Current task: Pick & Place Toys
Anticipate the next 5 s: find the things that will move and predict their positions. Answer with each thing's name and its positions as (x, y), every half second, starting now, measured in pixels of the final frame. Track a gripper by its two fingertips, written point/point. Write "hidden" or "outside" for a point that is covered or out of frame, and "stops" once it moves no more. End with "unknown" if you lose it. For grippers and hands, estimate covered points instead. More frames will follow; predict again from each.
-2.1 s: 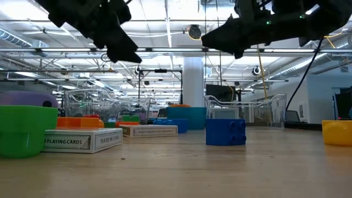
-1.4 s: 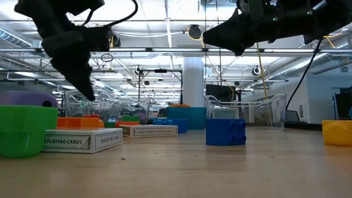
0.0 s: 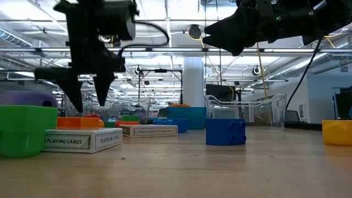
red toy block: (91, 123) (93, 123) (94, 123) (102, 118) (112, 111) (118, 98) (122, 76) (123, 74) (123, 86) (122, 102) (123, 110)
robot's left gripper: (100, 107)/(80, 113) (104, 116)/(83, 120) (106, 116)/(84, 120) (96, 122)/(83, 124) (107, 118)/(98, 120) (120, 91)/(115, 92) (119, 74)/(115, 74) (119, 72)/(118, 72) (123, 85)/(122, 85) (119, 102)/(119, 102) (120, 108)/(119, 109)

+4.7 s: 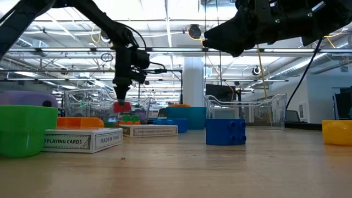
red toy block: (122, 107) (123, 111) (123, 112) (123, 114) (123, 116) (123, 119) stops
robot's left gripper: (120, 105)/(120, 106) (121, 108)/(121, 109) (121, 109)/(121, 110) (122, 109)/(122, 110) (121, 107)/(121, 108) (133, 76)/(132, 77) (172, 43)/(172, 40) (188, 52)/(187, 48) (200, 28)/(199, 23) (198, 7)/outside (163, 7)/(162, 1)
robot's right gripper: (204, 36)/(203, 44) (204, 36)/(203, 44) (204, 36)/(203, 44) (204, 36)/(203, 44) (204, 35)/(203, 43) (203, 32)/(202, 38) (206, 47)/(205, 50) (206, 48)/(206, 50) (204, 43)/(205, 45) (207, 50)/(208, 53) (210, 58)/(211, 63)

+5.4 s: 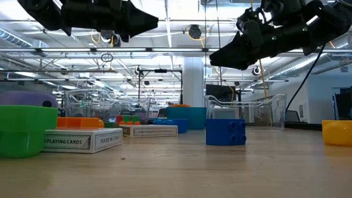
robot's left gripper: (157, 23)/(158, 19) (158, 17)/(158, 12) (157, 21)/(158, 16) (157, 24)/(158, 14) (157, 24)/(158, 14) (157, 32)/(156, 23) stops
robot's right gripper: (210, 58)/(211, 63) (208, 54)/(210, 59) (209, 55)/(210, 59) (209, 56)/(210, 59) (209, 55)/(210, 59) (208, 52)/(209, 57) (208, 50)/(209, 55) (209, 46)/(208, 51) (209, 40)/(207, 45) (215, 32)/(210, 39) (248, 3)/(233, 21)

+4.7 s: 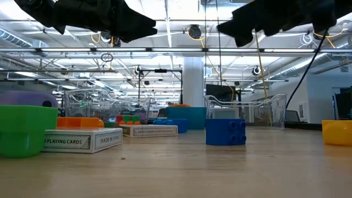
robot's left gripper: (157, 30)/(156, 24) (157, 30)/(156, 23) (157, 30)/(156, 23) (157, 30)/(156, 23) (154, 35)/(145, 29) (154, 40)/(147, 35) (154, 40)/(147, 34) (154, 40)/(147, 34) (153, 38)/(144, 31) stops
robot's right gripper: (231, 14)/(218, 27) (250, 14)/(237, 31) (250, 32)/(241, 47) (253, 47)/(244, 57) (257, 52)/(248, 62) (267, 55)/(257, 65) (276, 59)/(264, 69) (287, 64)/(274, 74) (297, 72)/(284, 81) (311, 69)/(298, 80) (345, 62)/(331, 76)

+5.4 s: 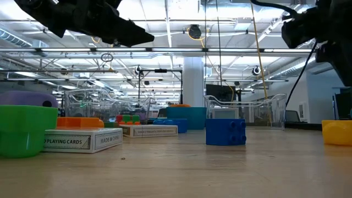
light blue rounded toy block: (351, 118) (351, 118) (351, 118) hidden hidden (351, 117) (333, 96) (234, 18) (204, 18) (194, 32) (190, 36)
robot's left gripper: (154, 38)/(145, 32) (154, 39)/(145, 34) (154, 39)/(145, 34) (154, 39)/(145, 34) (154, 39)/(145, 34) (154, 39)/(145, 34) (156, 33)/(147, 28) (157, 30)/(153, 24) (158, 23)/(155, 17) (168, 22)/(167, 16) (185, 28)/(189, 24)
robot's right gripper: outside outside outside outside outside outside (339, 89)/(335, 94) (238, 13)/(233, 20) (207, 15)/(204, 19) (192, 34)/(191, 36) (193, 35)/(192, 37)

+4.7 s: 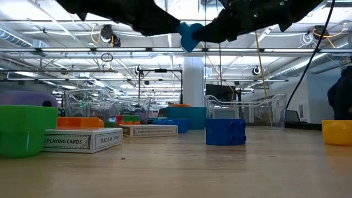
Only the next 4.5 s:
light blue rounded toy block: (190, 37) (190, 36) (190, 35) (191, 35) (184, 38) (164, 50) (136, 72) (124, 88) (112, 103) (110, 112)
robot's left gripper: (180, 30)/(181, 24) (185, 29)/(189, 25) (186, 28)/(188, 26) (187, 27)/(188, 25) (184, 33)/(185, 31) (163, 41)/(164, 42) (137, 66)/(139, 67) (119, 87)/(121, 88) (114, 97)/(115, 98) (112, 106)/(113, 107)
robot's right gripper: (193, 35)/(192, 37) (192, 34)/(191, 36) (192, 33)/(191, 35) (193, 32)/(191, 36) (199, 28)/(195, 32) (202, 34)/(200, 36) (203, 36)/(202, 39) stops

